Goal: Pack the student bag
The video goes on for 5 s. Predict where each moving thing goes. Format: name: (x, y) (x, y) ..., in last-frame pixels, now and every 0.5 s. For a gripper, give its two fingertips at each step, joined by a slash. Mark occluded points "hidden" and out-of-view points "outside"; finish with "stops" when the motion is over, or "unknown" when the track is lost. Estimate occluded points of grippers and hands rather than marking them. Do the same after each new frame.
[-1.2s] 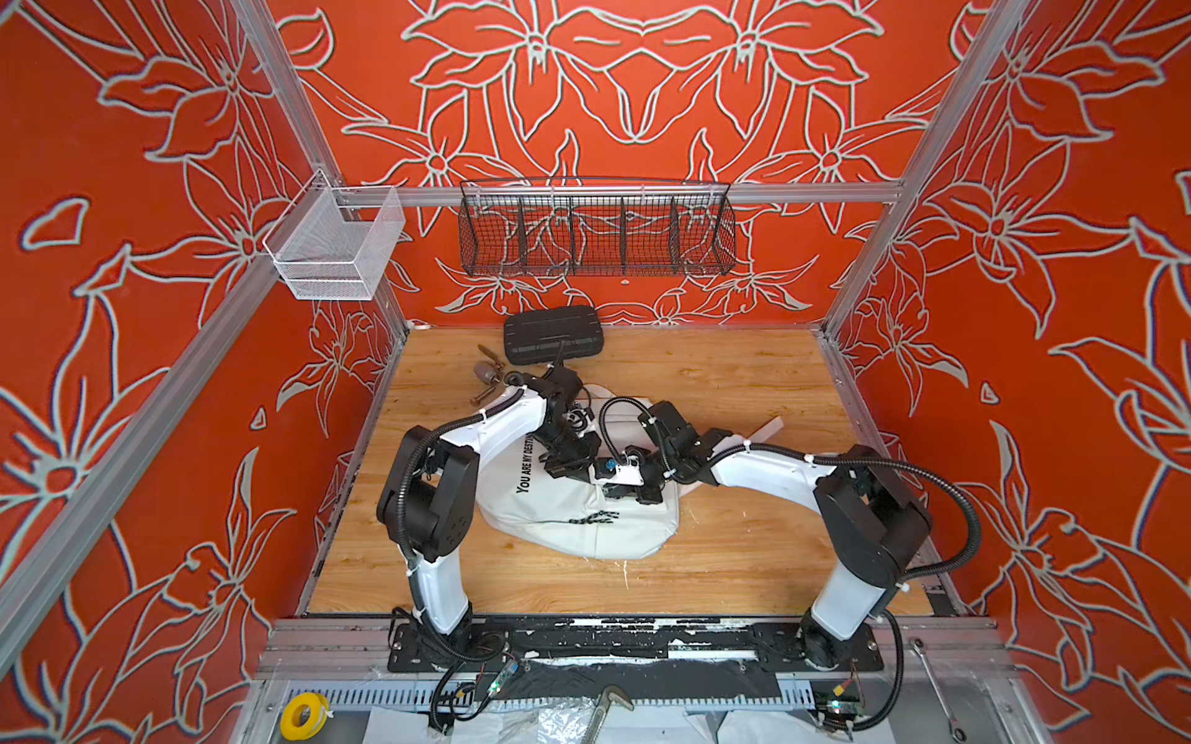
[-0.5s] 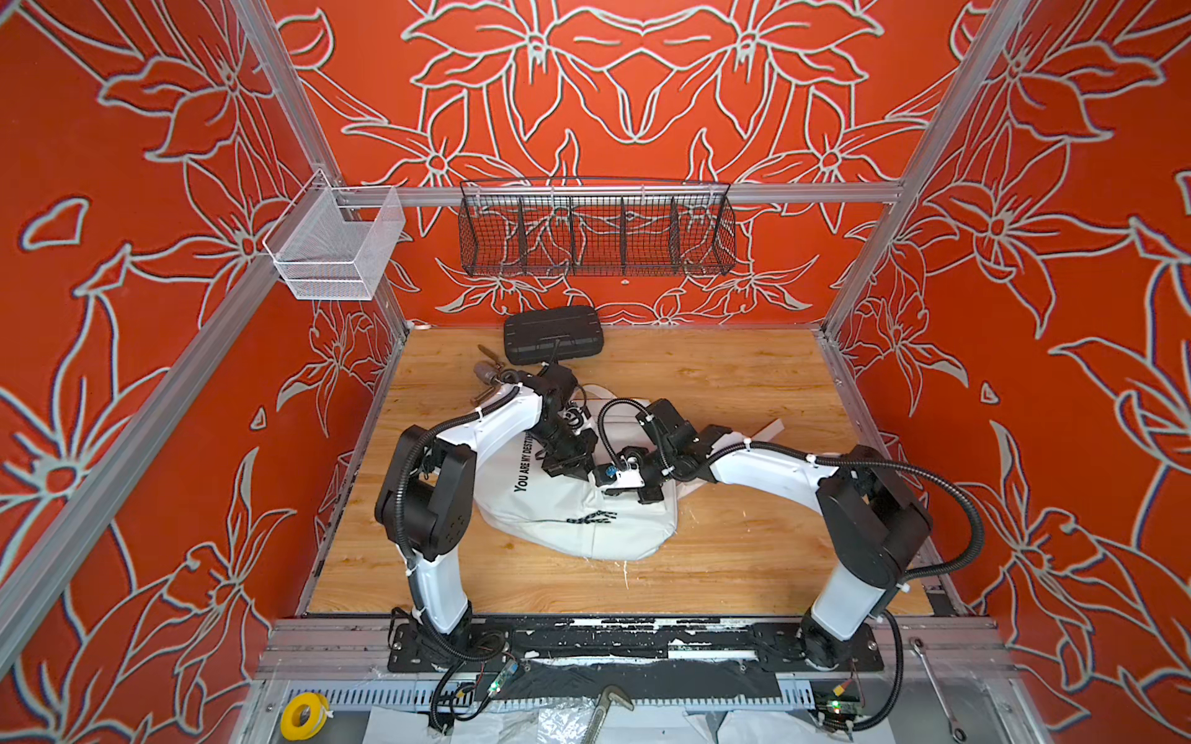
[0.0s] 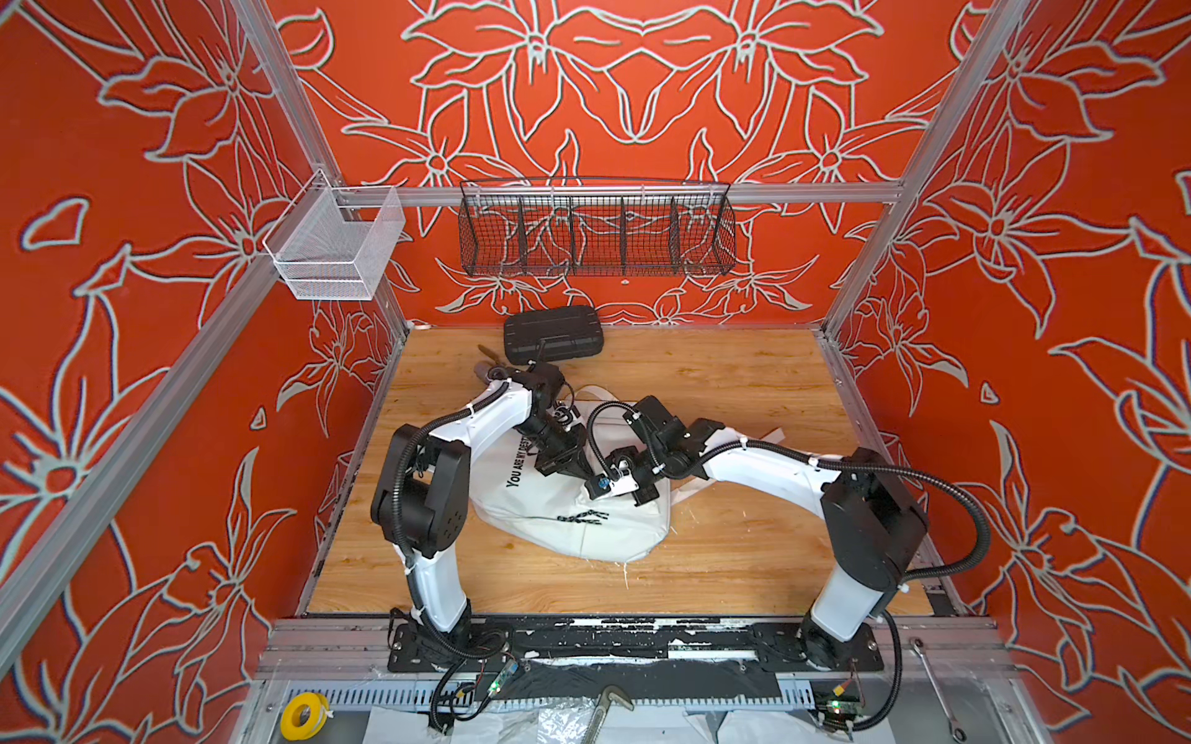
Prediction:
left gripper: (583, 480)/(590, 474) (573, 473)/(581, 468) (565, 470)/(572, 464) (564, 475)/(572, 470) (568, 475)/(577, 468) (568, 475)/(576, 467) (566, 485)/(573, 476) (588, 478)/(596, 469) (571, 479)/(578, 468) (498, 475)/(502, 459) (504, 478)/(501, 455)
right gripper: (607, 497)/(603, 489) (598, 490)/(594, 483) (594, 488)/(590, 482) (595, 499)/(591, 491) (591, 504)/(587, 497) (591, 497)/(588, 490) (599, 480)/(595, 472) (638, 439)/(626, 424) (703, 447)/(693, 423) (742, 469)/(740, 445) (746, 477)/(744, 451)

